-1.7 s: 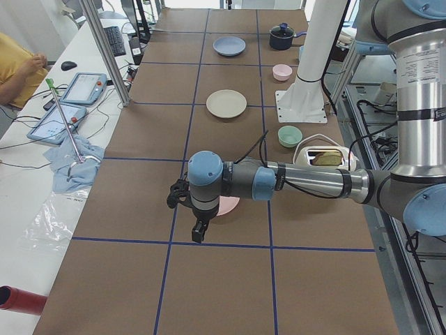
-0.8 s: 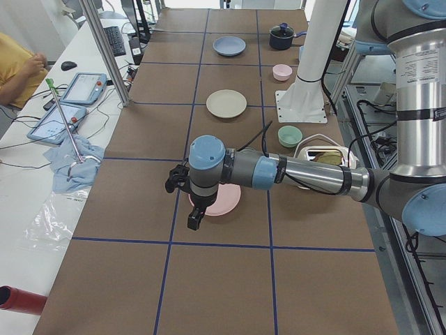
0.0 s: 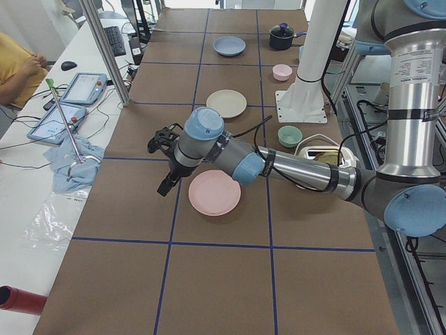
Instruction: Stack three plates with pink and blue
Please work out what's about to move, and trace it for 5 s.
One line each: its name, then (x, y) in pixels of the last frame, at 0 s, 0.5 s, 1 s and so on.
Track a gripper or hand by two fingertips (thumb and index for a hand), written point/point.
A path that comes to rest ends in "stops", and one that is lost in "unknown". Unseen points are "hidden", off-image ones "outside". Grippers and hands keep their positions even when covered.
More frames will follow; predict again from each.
pink plate: (215, 192) (215, 192) (215, 192) (215, 191) (215, 189) (213, 168) (208, 130) (212, 108) (223, 99) stops
hand (person's right) on the left: (36, 57)/(40, 60) (37, 57)/(42, 60) (47, 58)/(53, 61) (68, 61)/(76, 64) (68, 63)/(76, 67) stops
robot's left gripper: (164, 193)/(180, 174) (180, 205)/(192, 186) (194, 218)/(201, 199) (202, 221)/(207, 204) (206, 215)/(208, 210) (209, 197)/(209, 195) (198, 150)/(198, 149) (209, 119)/(209, 118) (220, 110)/(220, 109) (226, 112)/(226, 110) (215, 117)/(218, 106)
robot's right gripper: (217, 7)/(212, 2) (216, 13)/(212, 8) (216, 13)/(212, 8) (216, 13)/(212, 8) (216, 13)/(213, 8) (217, 13)/(213, 9) (216, 13)/(213, 9) (216, 14)/(213, 9) (217, 14)/(213, 9) (217, 14)/(213, 9) (218, 18)/(214, 13)

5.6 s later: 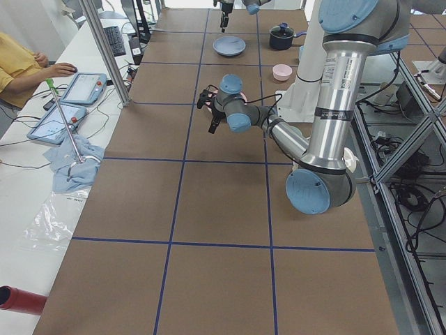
blue plate: (229, 46) (229, 46) (229, 47) (229, 47) (227, 48) (208, 52) (219, 75) (228, 90) (231, 96) (230, 97) (228, 99)
hand (person's left) on the right: (44, 58)/(47, 66) (44, 58)/(47, 66) (44, 58)/(47, 66) (44, 58)/(47, 66) (44, 58)/(47, 65) (43, 57)/(47, 64) (84, 36)/(90, 37) (105, 29)/(112, 26) (107, 30)/(114, 27) (105, 30)/(112, 27) (79, 43)/(84, 44)
robot's left gripper: (211, 132)/(218, 117) (212, 132)/(218, 117) (212, 131)/(218, 117) (212, 131)/(218, 117) (210, 132)/(217, 117) (195, 147)/(206, 134) (176, 178)/(191, 165) (174, 185)/(190, 171) (176, 186)/(192, 173) (178, 188)/(194, 175) (182, 191)/(197, 177)
robot's right gripper: (223, 33)/(222, 28) (228, 38)/(227, 34) (230, 41)/(229, 38) (228, 41)/(228, 41) (220, 38)/(220, 38) (209, 44)/(209, 43) (218, 62)/(218, 62) (231, 80)/(231, 79) (232, 85)/(232, 84) (231, 85)/(231, 84) (228, 86)/(229, 82)

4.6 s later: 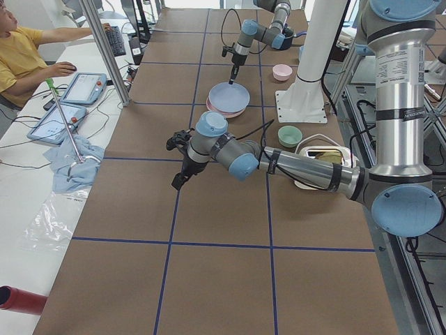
hand (person's right) on the left: (68, 64)/(76, 68) (65, 63)/(73, 66) (62, 60)/(69, 64) (55, 60)/(63, 64) (48, 74)/(53, 79) (43, 81)/(47, 86) (43, 80)/(47, 86) (44, 78)/(46, 88) (46, 76)/(46, 89) (48, 75)/(48, 90) (50, 76)/(50, 90)
hand (person's left) on the right: (105, 30)/(111, 27) (72, 46)/(77, 48) (50, 56)/(53, 60) (48, 55)/(54, 58) (49, 59)/(53, 64) (47, 60)/(52, 67) (45, 60)/(51, 67) outside outside outside outside
robot's left gripper: (178, 188)/(194, 175) (183, 193)/(198, 179) (185, 229)/(197, 210) (204, 256)/(213, 232) (206, 243)/(213, 219) (203, 243)/(211, 218) (205, 247)/(213, 222) stops
robot's right gripper: (231, 85)/(231, 85) (226, 84)/(227, 80) (209, 59)/(209, 51) (205, 28)/(201, 21) (222, 15)/(219, 8) (231, 11)/(228, 5) stops

